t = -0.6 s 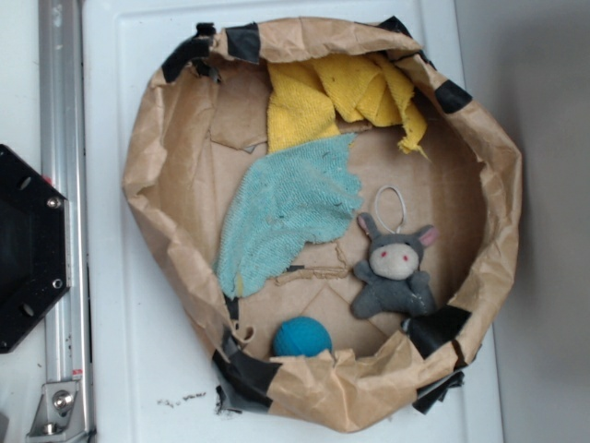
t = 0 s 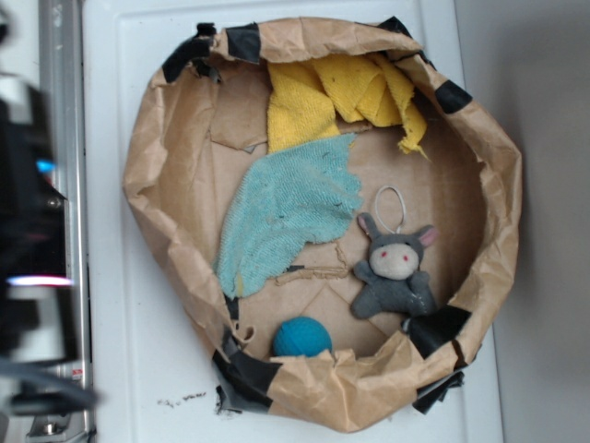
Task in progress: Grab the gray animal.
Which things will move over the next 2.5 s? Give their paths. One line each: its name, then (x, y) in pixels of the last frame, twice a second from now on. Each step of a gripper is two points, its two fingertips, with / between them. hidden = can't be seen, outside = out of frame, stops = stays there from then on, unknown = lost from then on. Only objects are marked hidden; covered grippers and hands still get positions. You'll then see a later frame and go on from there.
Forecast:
gray plush animal: (395, 270) (395, 270) (395, 270) (395, 270) (395, 270) (319, 272)
black robot gripper: outside outside outside (349, 252)/(425, 216) (363, 258)/(419, 242) (307, 257)/(342, 252)

